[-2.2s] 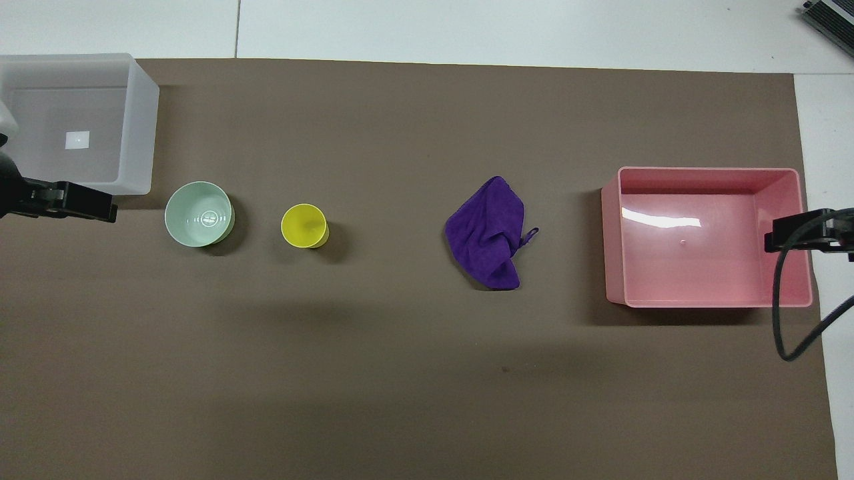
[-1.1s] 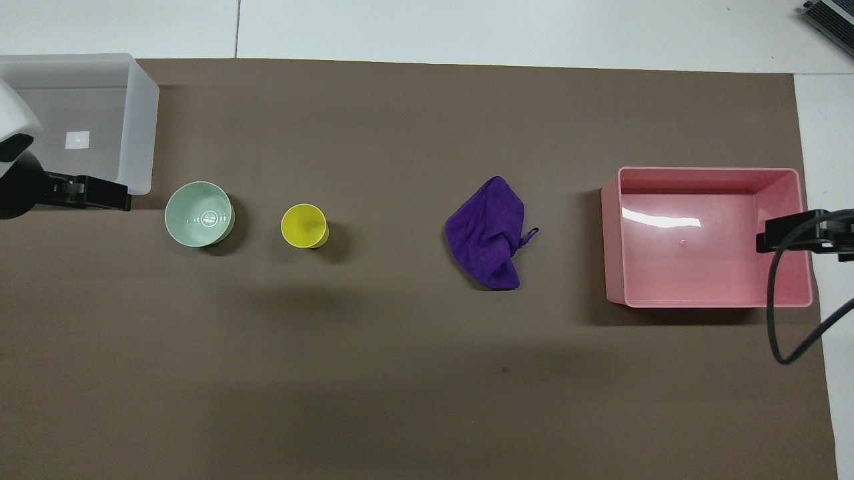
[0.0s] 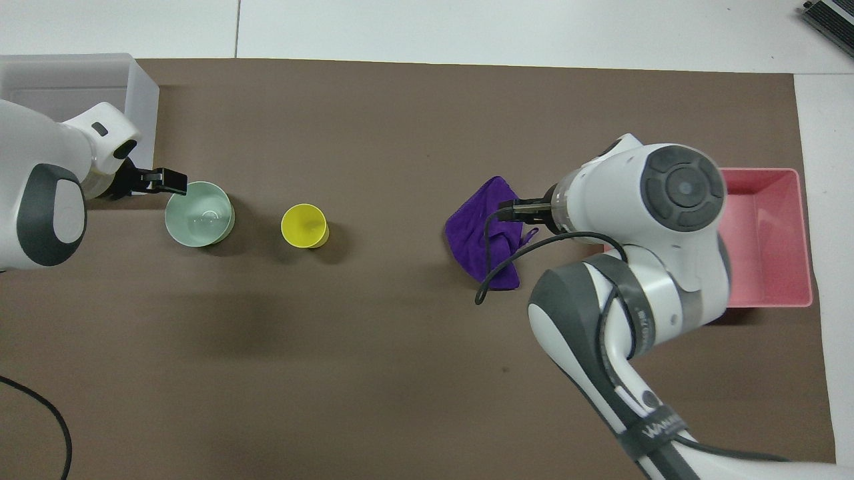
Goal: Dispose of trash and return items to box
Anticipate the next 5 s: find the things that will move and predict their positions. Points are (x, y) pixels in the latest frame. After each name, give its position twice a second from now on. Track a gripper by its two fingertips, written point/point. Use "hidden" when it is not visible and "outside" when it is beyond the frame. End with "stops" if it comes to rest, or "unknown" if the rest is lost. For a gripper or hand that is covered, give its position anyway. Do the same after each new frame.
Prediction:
pale green bowl: (199, 215) (199, 215) (203, 215) (163, 171) (102, 132) (69, 111) (79, 114) (91, 129) stops
purple cloth: (487, 233) (487, 233) (486, 232) (490, 232) (507, 229) (574, 217) (698, 212) (709, 228) (685, 242) (678, 245) (678, 245)
robot's left gripper: (180, 187)/(129, 188) (201, 192)/(155, 195) (193, 203)/(176, 204) (151, 184)/(150, 185) (61, 137)/(59, 137) (44, 120)/(43, 120) (52, 122)/(51, 123) (72, 139)/(61, 142) (62, 120)/(11, 134) (144, 155)/(88, 160) (266, 209)/(216, 208)
robot's right gripper: (566, 214)/(512, 214) (514, 218)/(468, 219) (500, 227)/(472, 227) (493, 227)/(488, 227) (507, 217)/(501, 217) (582, 204)/(575, 203) (724, 198)/(717, 199) (730, 216)/(724, 217) (708, 230)/(689, 231) (738, 221)/(685, 220) (760, 226)/(698, 217)

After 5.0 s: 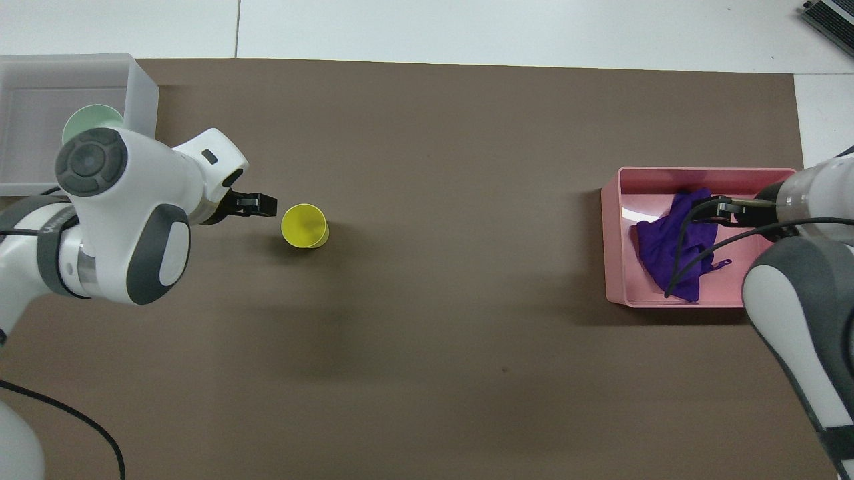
yellow cup: (304, 227) (304, 227) (307, 234) (260, 197) (145, 146) (74, 127) (78, 123) (89, 124) stops
robot's left gripper: (263, 207)/(213, 206) (304, 230)/(258, 228) (291, 233)/(287, 232) (242, 198)/(240, 198) (118, 143)/(115, 143) (35, 127)/(33, 127) (53, 126)/(51, 126) (68, 129)/(66, 130) (76, 119)/(44, 125) (91, 106)/(32, 106) (95, 156)/(25, 149)
robot's right gripper: (757, 226)/(696, 217) (824, 231)/(754, 215) outside/(813, 221) outside/(793, 224) outside/(785, 225) outside/(785, 226) (848, 239)/(771, 228) stops

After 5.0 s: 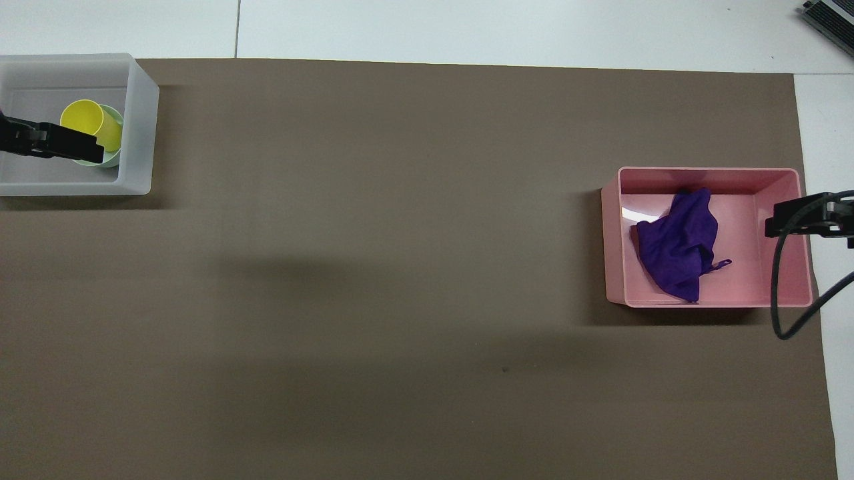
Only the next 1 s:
robot's left gripper: (95, 155)/(25, 147) (98, 195)/(23, 183) (96, 215)/(21, 203)

